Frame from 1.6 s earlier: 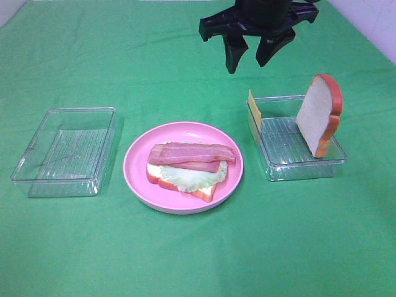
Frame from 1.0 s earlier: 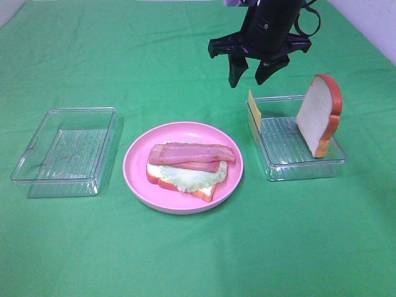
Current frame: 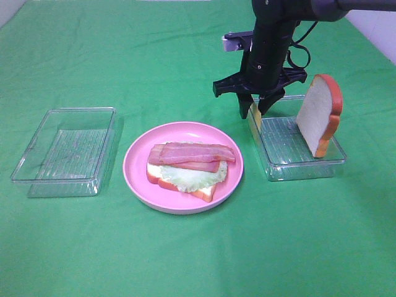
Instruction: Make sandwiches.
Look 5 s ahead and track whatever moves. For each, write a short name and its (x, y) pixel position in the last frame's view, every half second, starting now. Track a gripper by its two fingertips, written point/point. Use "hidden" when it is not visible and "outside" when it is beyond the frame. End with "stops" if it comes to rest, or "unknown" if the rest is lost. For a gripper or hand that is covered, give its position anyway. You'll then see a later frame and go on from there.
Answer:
yellow cheese slice: (256, 113) (257, 115) (257, 111) (227, 105) (157, 134) (170, 148) (178, 156) stops
black robot gripper: (244, 118)/(262, 115) (250, 116)/(259, 113) (255, 106)/(258, 104) (226, 99)/(230, 96) (158, 127)/(163, 124) (173, 136)/(187, 134) (179, 135)/(215, 131) (217, 85)/(262, 80) (291, 61)/(339, 57) (308, 78)/(353, 76) (310, 99)/(345, 95)

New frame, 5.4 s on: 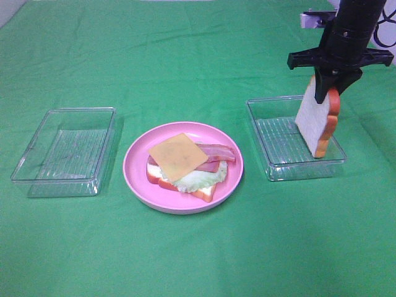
white bread slice: (318, 115) (296, 93) (261, 88) (205, 111) (166, 129) (172, 137) (178, 144) (180, 148) (181, 149) stops
black robot gripper: (319, 103)/(336, 97) (301, 79)/(319, 74) (269, 74)/(287, 71) (216, 97)/(234, 98) (176, 116)/(196, 122) (177, 125)/(205, 137) (177, 134)/(213, 152) (213, 139)/(245, 157) (273, 143)/(292, 157) (333, 146)/(340, 156) outside

